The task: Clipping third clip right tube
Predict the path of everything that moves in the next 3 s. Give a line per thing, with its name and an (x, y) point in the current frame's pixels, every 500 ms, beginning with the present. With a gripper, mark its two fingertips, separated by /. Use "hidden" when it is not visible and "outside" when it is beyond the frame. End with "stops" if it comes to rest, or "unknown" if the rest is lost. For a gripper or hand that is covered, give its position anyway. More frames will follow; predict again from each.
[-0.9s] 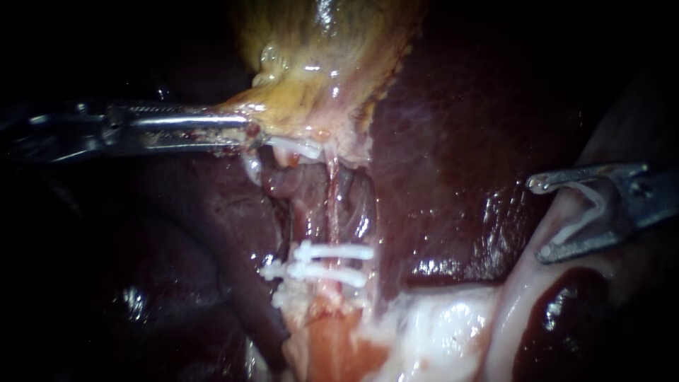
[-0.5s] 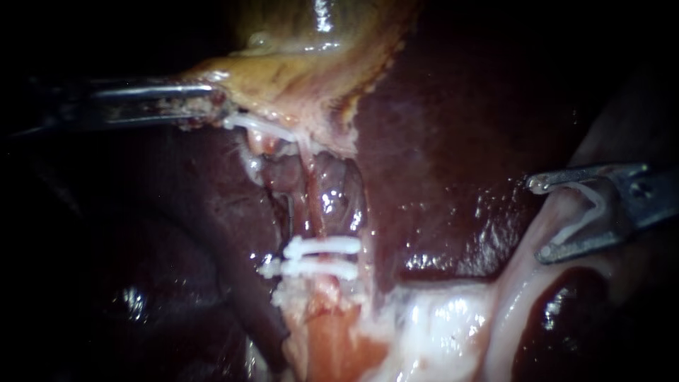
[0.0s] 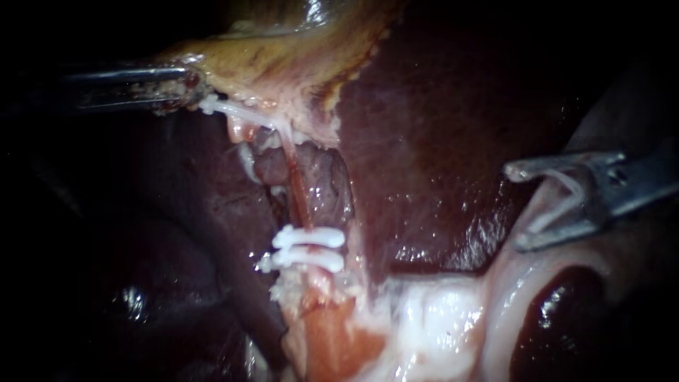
white surgical clip: (557, 198) (422, 194) (338, 178) (290, 176) (281, 167) (275, 159) (276, 155)
right gripper: (506, 171)/(519, 244) (375, 168)/(373, 236) (302, 152)/(291, 214) (250, 155)/(239, 209) (236, 144)/(227, 204) (228, 150)/(222, 181) (228, 155)/(227, 172)

